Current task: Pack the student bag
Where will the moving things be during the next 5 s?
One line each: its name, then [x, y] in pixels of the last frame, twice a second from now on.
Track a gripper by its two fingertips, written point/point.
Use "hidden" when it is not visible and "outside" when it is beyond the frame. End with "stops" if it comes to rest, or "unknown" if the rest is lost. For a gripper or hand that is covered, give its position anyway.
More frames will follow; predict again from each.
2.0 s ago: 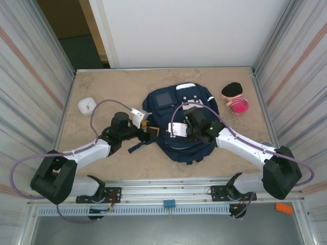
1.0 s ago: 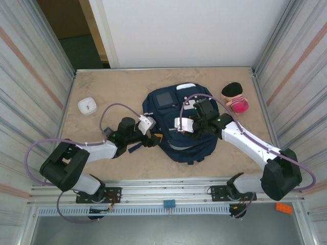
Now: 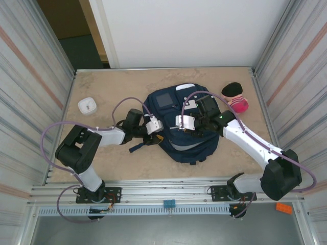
navy blue backpack: [182, 121] [182, 121] [182, 121] [183, 122] [183, 122] [183, 122] [180, 122] [175, 122] [170, 122] stops
robot's left gripper: [160, 129]/[163, 137] [163, 137]/[163, 138] [162, 129]/[165, 136] [164, 134]/[164, 135] [162, 135]/[162, 135] [161, 134]/[161, 135] [164, 140]/[164, 140] [172, 148]/[174, 155] [163, 131]/[165, 147] [168, 133]/[168, 138] [172, 136]/[172, 137]
robot's right gripper: [184, 127]/[184, 127] [184, 127]/[184, 127] [184, 127]/[184, 127] [184, 126]/[184, 126] [185, 127]/[193, 119] [188, 136]/[197, 143] [188, 131]/[191, 134] [188, 125]/[190, 128] [191, 117]/[196, 122] [191, 122]/[197, 126] [187, 139]/[196, 139]

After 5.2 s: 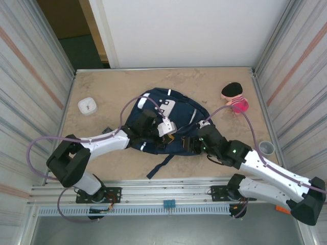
navy blue backpack: [168, 122] [170, 122] [170, 123] [170, 123] [169, 123] [170, 122] [172, 120] [175, 118] stops
robot's left gripper: [173, 135]/[173, 136] [173, 134]/[174, 136] [173, 133]/[174, 134] [175, 131]/[175, 132] [170, 130]/[173, 137] [142, 132]/[156, 132] [140, 125]/[153, 120] [146, 136]/[156, 130] [159, 135]/[164, 129] [166, 133]/[167, 133] [166, 133]/[166, 133]
robot's right gripper: [186, 142]/[194, 141] [179, 139]/[188, 139] [188, 136]/[188, 136] [194, 134]/[194, 134] [193, 139]/[193, 139] [188, 147]/[188, 147] [175, 153]/[175, 153] [169, 148]/[169, 148] [169, 149]/[169, 149] [171, 146]/[175, 146] [182, 143]/[182, 143]

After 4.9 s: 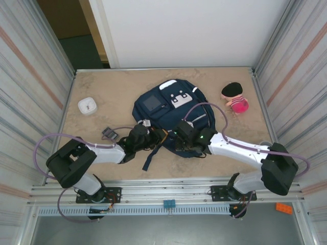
navy blue backpack: [176, 117] [175, 117] [175, 118] [175, 118] [175, 117] [175, 118] [176, 121] [177, 125] stops
robot's left gripper: [167, 133]/[167, 133] [161, 132]/[161, 132] [163, 133]/[163, 133] [163, 134]/[165, 132] [155, 124]/[166, 126] [160, 123]/[166, 139] [169, 131]/[169, 133] [171, 136]/[171, 138] stops
robot's right gripper: [179, 144]/[179, 144] [184, 142]/[188, 142] [179, 133]/[187, 137] [183, 129]/[184, 130] [183, 121]/[184, 121] [182, 121]/[183, 121] [187, 121]/[188, 121] [192, 127]/[198, 127] [180, 139]/[188, 138] [184, 137]/[186, 137] [184, 138]/[185, 138]

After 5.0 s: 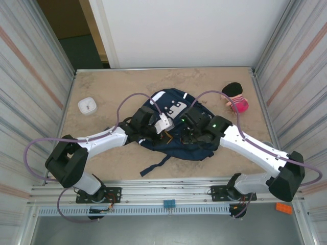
navy blue backpack: [177, 125] [176, 125] [176, 125] [174, 125] [174, 125] [175, 122] [176, 121] [174, 121] [171, 121] [167, 121] [167, 122]
robot's left gripper: [171, 135]/[171, 137] [170, 135]/[170, 136] [168, 134]/[169, 136] [154, 130]/[163, 138] [143, 136]/[155, 133] [145, 113]/[156, 109] [152, 138]/[160, 132] [158, 133]/[158, 133] [142, 130]/[148, 128] [161, 126]/[169, 140] [176, 133]/[176, 134]
robot's right gripper: [184, 138]/[185, 138] [184, 138]/[185, 138] [194, 134]/[195, 134] [196, 142]/[197, 142] [189, 148]/[190, 148] [171, 149]/[172, 149] [170, 148]/[170, 148] [176, 143]/[177, 143] [190, 137]/[190, 137] [187, 136]/[187, 136] [190, 134]/[190, 134]

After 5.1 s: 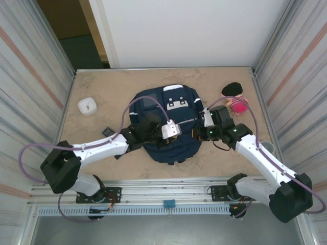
navy blue backpack: [168, 122] [165, 124] [166, 124] [162, 129] [162, 129] [162, 128] [161, 128] [162, 130] [162, 132] stops
robot's left gripper: [175, 133]/[176, 134] [170, 136]/[170, 136] [165, 128]/[169, 142] [176, 130]/[180, 142] [175, 141]/[175, 141] [170, 129]/[175, 144] [176, 134]/[176, 135] [174, 139]/[174, 139] [172, 142]/[172, 143] stops
robot's right gripper: [193, 133]/[194, 133] [198, 126]/[198, 126] [197, 120]/[197, 120] [189, 133]/[189, 133] [195, 130]/[196, 130] [190, 130]/[191, 130] [189, 133]/[189, 133] [192, 128]/[193, 128] [194, 122]/[199, 123] [181, 133]/[187, 130] [177, 138]/[181, 135]

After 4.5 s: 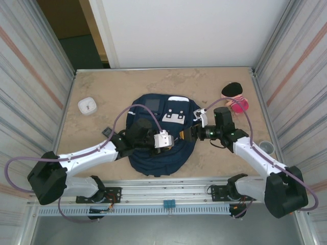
robot's left gripper: [171, 143]/[171, 144] [171, 143]/[171, 144] [172, 143]/[172, 144] [171, 142]/[171, 144] [171, 142]/[171, 143] [170, 141]/[170, 142] [170, 140]/[170, 141] [171, 139]/[171, 140] [168, 130]/[172, 141] [162, 134]/[165, 143] [167, 138]/[168, 138]
robot's right gripper: [181, 133]/[187, 130] [177, 138]/[181, 135] [177, 140]/[180, 137] [177, 141]/[180, 139] [177, 140]/[183, 137] [177, 141]/[179, 139] [177, 141]/[180, 139] [179, 141]/[182, 139] [182, 140]/[182, 140] [184, 140]/[184, 140] [178, 142]/[179, 142]

